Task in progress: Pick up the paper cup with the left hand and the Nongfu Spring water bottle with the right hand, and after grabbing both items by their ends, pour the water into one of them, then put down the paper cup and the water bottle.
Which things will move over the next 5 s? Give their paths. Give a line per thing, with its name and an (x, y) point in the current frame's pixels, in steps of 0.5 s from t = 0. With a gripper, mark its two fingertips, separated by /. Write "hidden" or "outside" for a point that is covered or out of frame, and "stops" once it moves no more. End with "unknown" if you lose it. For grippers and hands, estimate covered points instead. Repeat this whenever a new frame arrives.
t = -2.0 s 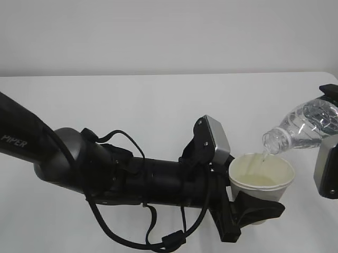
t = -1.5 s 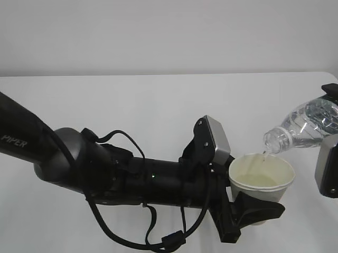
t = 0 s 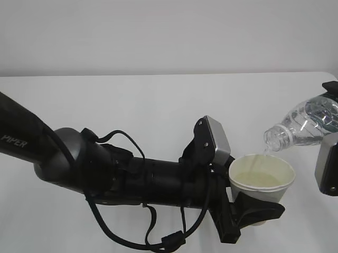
white paper cup: (260, 188) (260, 188) (260, 188) (260, 188) (260, 185) (259, 183) stops
clear water bottle with green label: (316, 120) (316, 120) (316, 120) (317, 119) (322, 111) (327, 102) (332, 87) (336, 81) (337, 87) (337, 102) (336, 123)
robot's left gripper: (271, 185)/(284, 210) (271, 185)/(284, 210) (271, 185)/(284, 210) (271, 185)/(284, 210) (269, 179)/(283, 202) (269, 179)/(283, 202) stops
robot's right gripper: (321, 112)/(326, 85) (321, 111)/(327, 84) (321, 111)/(327, 84) (321, 111)/(327, 84) (319, 111)/(329, 84) (316, 107)/(334, 81) (315, 100)/outside (317, 91)/outside (317, 88)/outside (319, 90)/outside (329, 112)/outside

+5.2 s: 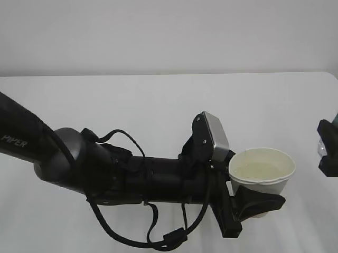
white paper cup: (261, 181) (260, 179) (260, 177) (259, 175) (259, 174) (259, 174) (259, 174) (259, 174) (256, 168) (254, 163) (250, 159)
clear water bottle with green label: (336, 129) (321, 123) (307, 117) (293, 112) (282, 110) (278, 111) (280, 113) stops
robot's left gripper: (271, 178)/(285, 201) (271, 176)/(284, 199) (271, 174)/(284, 199) (269, 171)/(283, 195) (269, 171)/(282, 195) (269, 170)/(282, 194) (269, 170)/(282, 194) (269, 170)/(282, 194) (266, 164)/(281, 186) (264, 158)/(279, 179) (262, 156)/(278, 175)
robot's right gripper: (320, 125)/outside (300, 132)/(326, 128) (280, 127)/(302, 124) (270, 123)/(290, 120) (260, 124)/(279, 121) (258, 122)/(277, 119) (255, 125)/(281, 122) (263, 123)/(291, 119) (277, 124)/(309, 119) (300, 133)/(334, 128) (303, 143)/(337, 137)

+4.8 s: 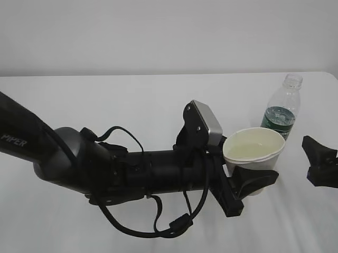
white paper cup: (252, 160) (244, 157) (194, 163) (163, 144) (131, 131) (99, 124) (71, 116) (66, 114) (74, 118) (81, 120) (83, 119)
robot's left gripper: (263, 156)/(278, 176) (254, 153)/(270, 171) (205, 159)/(218, 175) (170, 140)/(183, 150) (133, 131)/(149, 137) (100, 124)/(119, 126) (68, 118)/(87, 117) (74, 117)/(92, 118) (82, 120)/(99, 121) (85, 120)/(102, 121) (86, 118)/(102, 119)

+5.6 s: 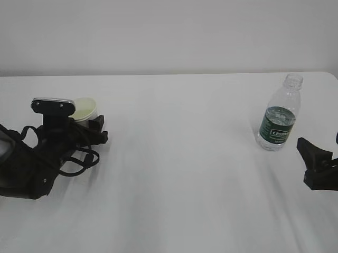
robot's left gripper: (83, 118)/(104, 119) (77, 122)/(102, 123) (71, 128)/(97, 131) (54, 132)/(81, 134) (50, 96)/(78, 99) (39, 67)/(69, 71) (10, 47)/(43, 48) outside/(13, 12) outside stops
robot's right gripper: (299, 144)/(333, 136) (299, 144)/(333, 136) (299, 144)/(333, 136) (296, 142)/(329, 134) (317, 105)/outside (320, 78)/outside (335, 23)/outside outside outside stops

